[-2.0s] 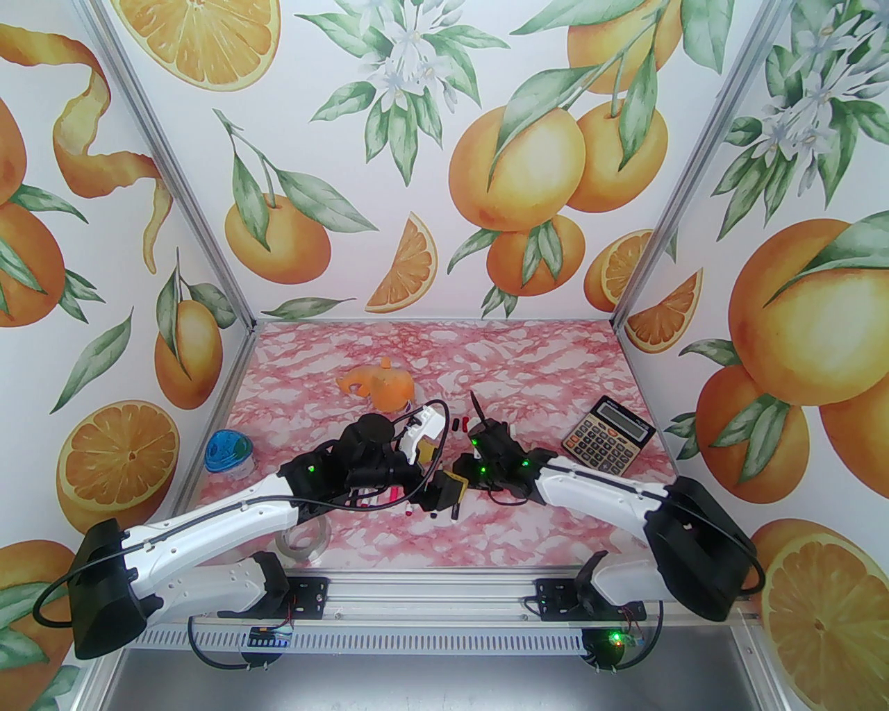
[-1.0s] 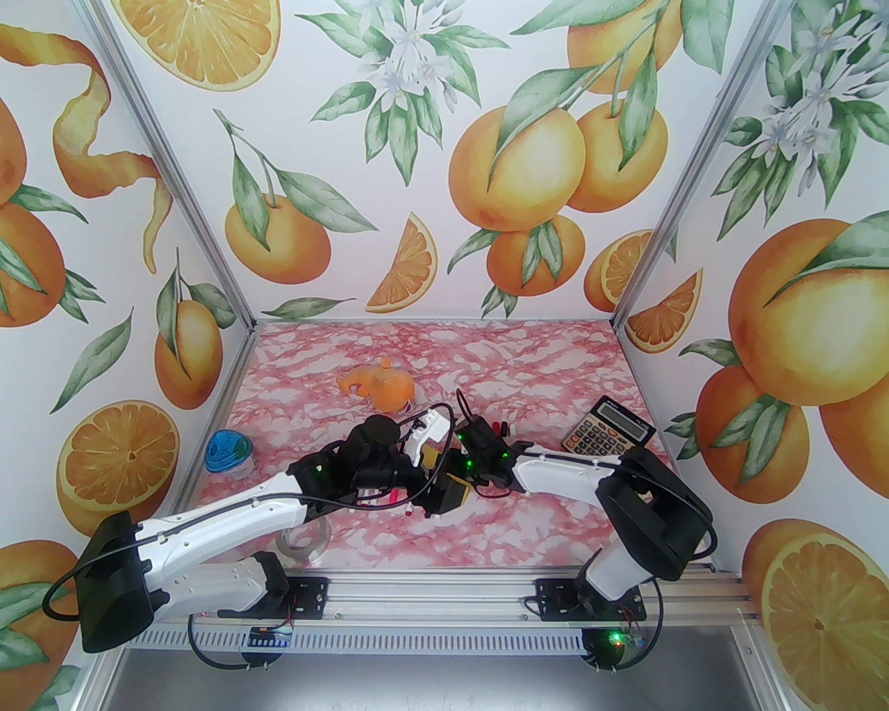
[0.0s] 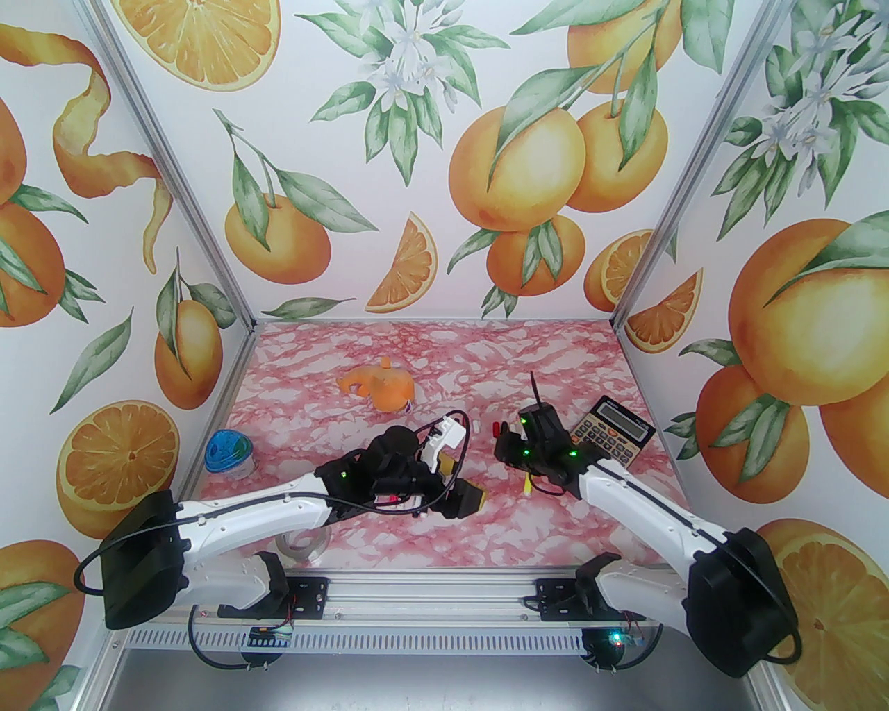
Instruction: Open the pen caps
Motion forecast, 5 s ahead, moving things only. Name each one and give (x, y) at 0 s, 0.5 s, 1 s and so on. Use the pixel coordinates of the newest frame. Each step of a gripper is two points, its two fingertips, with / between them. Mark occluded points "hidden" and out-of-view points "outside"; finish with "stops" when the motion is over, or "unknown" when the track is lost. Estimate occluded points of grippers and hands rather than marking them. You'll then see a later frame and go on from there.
yellow highlighter: (529, 471) (529, 471) (532, 471) (514, 457) (496, 444) (481, 435) (470, 434) (467, 436) (467, 440) (471, 445) (475, 450)
left gripper: (483, 499)/(453, 465) (486, 501)/(457, 468) (486, 501)/(457, 468) (481, 487)/(461, 463) (477, 472)/(466, 458) (472, 461)/(467, 453) (468, 455)/(465, 448) (464, 459)/(462, 451) (463, 464)/(461, 455) (467, 470)/(464, 461) (472, 475)/(468, 467)
right gripper: (497, 455)/(507, 432) (521, 469)/(532, 457) (526, 467)/(533, 462) (510, 454)/(516, 450) (493, 442)/(498, 437) (480, 434)/(484, 428) (471, 433)/(474, 427) (469, 430)/(472, 423) (469, 427)/(472, 420) (469, 422)/(471, 415) (468, 419)/(471, 412)

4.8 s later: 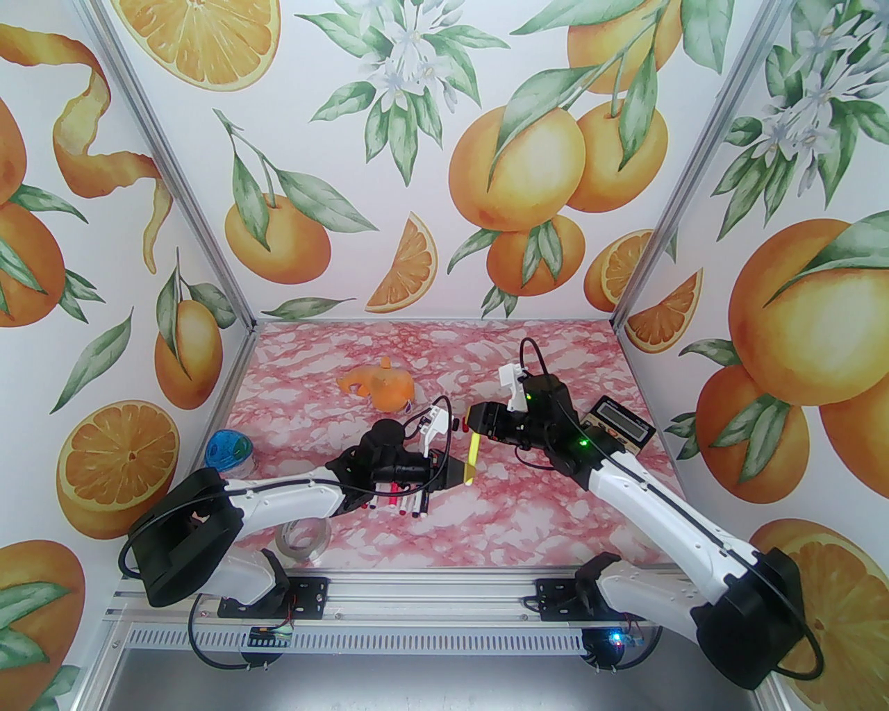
yellow highlighter: (474, 449) (477, 452) (478, 453) (475, 453) (473, 456) (479, 465) (485, 474) (478, 469) (462, 454) (455, 450) (454, 451)
left gripper: (469, 474)/(467, 465) (474, 477)/(470, 468) (474, 478)/(471, 469) (476, 475)/(472, 467) (479, 474)/(475, 467) (484, 482)/(479, 475) (488, 490)/(484, 483) (481, 486)/(477, 479) (466, 475)/(462, 468) (459, 471)/(455, 464) (457, 472)/(454, 465)
right gripper: (468, 419)/(471, 412) (469, 420)/(471, 413) (471, 422)/(474, 415) (469, 423)/(471, 416) (470, 422)/(473, 415) (485, 411)/(488, 404) (500, 401)/(504, 394) (511, 405)/(515, 399) (520, 419)/(524, 413) (520, 426)/(524, 420) (514, 426)/(519, 421)

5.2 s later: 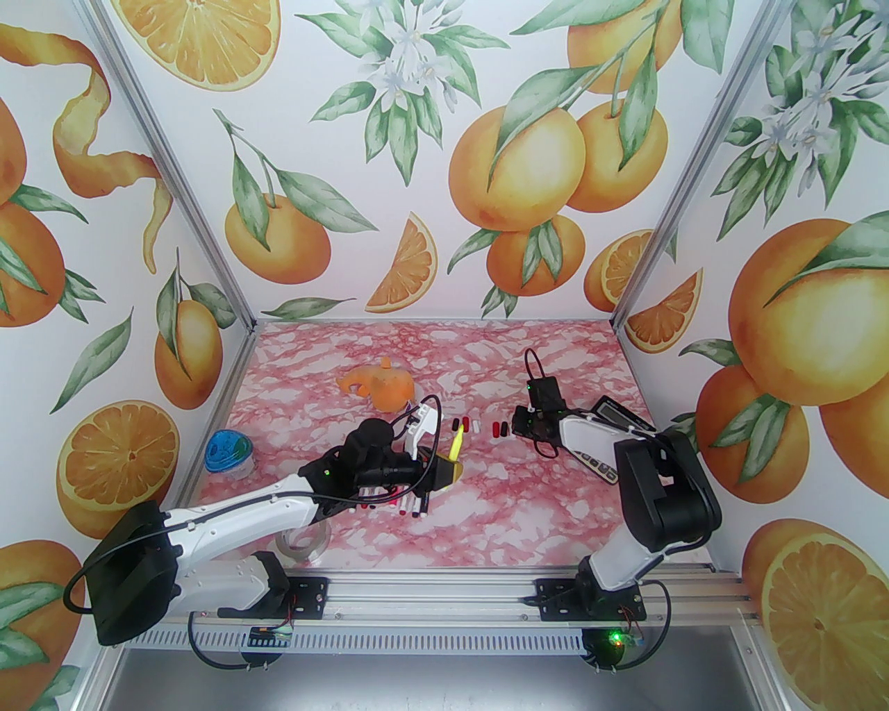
yellow highlighter: (454, 451) (456, 453) (456, 453) (457, 455) (458, 457) (460, 458) (466, 460) (467, 460) (469, 460) (471, 460) (457, 476)
left gripper: (457, 472)/(454, 465) (458, 473)/(456, 466) (458, 474)/(456, 467) (460, 474)/(457, 467) (462, 475)/(459, 468) (465, 475)/(461, 468) (471, 477)/(467, 470) (472, 478)/(468, 471) (474, 483)/(463, 467) (454, 490)/(424, 454) (434, 482)/(400, 445)
right gripper: (513, 426)/(517, 421) (510, 425)/(514, 419) (510, 422)/(517, 412) (491, 432)/(498, 421) (473, 442)/(480, 429) (458, 450)/(465, 436) (458, 447)/(463, 439) (458, 449)/(463, 440) (461, 447)/(465, 440) (467, 443)/(471, 436) (452, 460)/(456, 454)

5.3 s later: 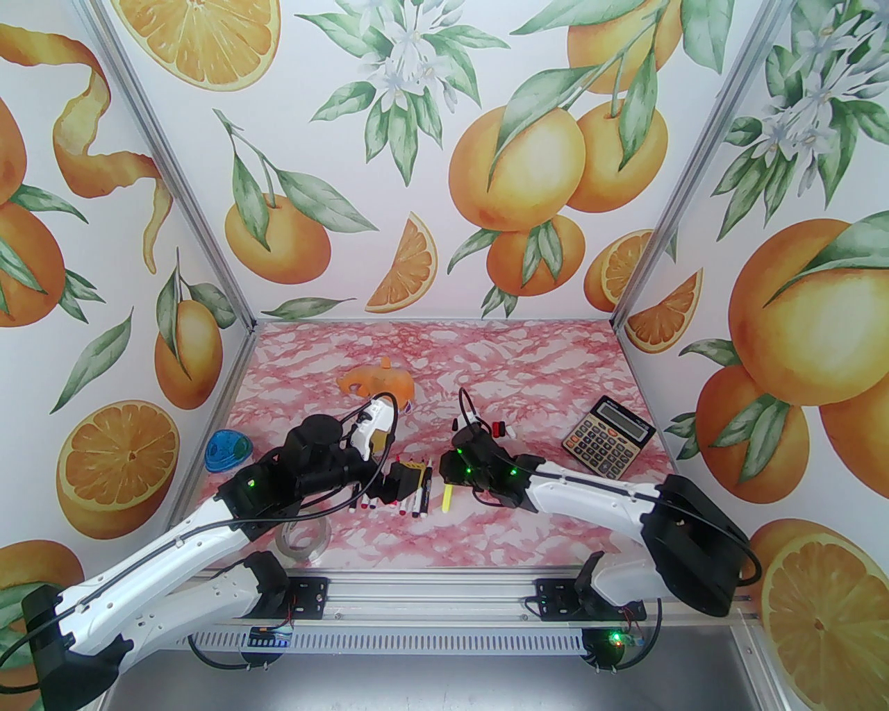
left gripper: (421, 476)/(386, 440) (424, 475)/(390, 441) (428, 474)/(394, 441) (427, 467)/(392, 436) (418, 451)/(381, 423) (392, 415)/(357, 390) (346, 404)/(302, 390) (342, 402)/(295, 392) (339, 400)/(289, 393) stops
right gripper: (443, 471)/(447, 465) (438, 470)/(443, 465) (433, 470)/(438, 464) (430, 466)/(436, 458) (433, 458)/(441, 445) (454, 442)/(464, 421) (498, 444)/(511, 426) (515, 431)/(542, 424) (531, 418)/(573, 421) (547, 404)/(604, 418) (537, 402)/(592, 413)

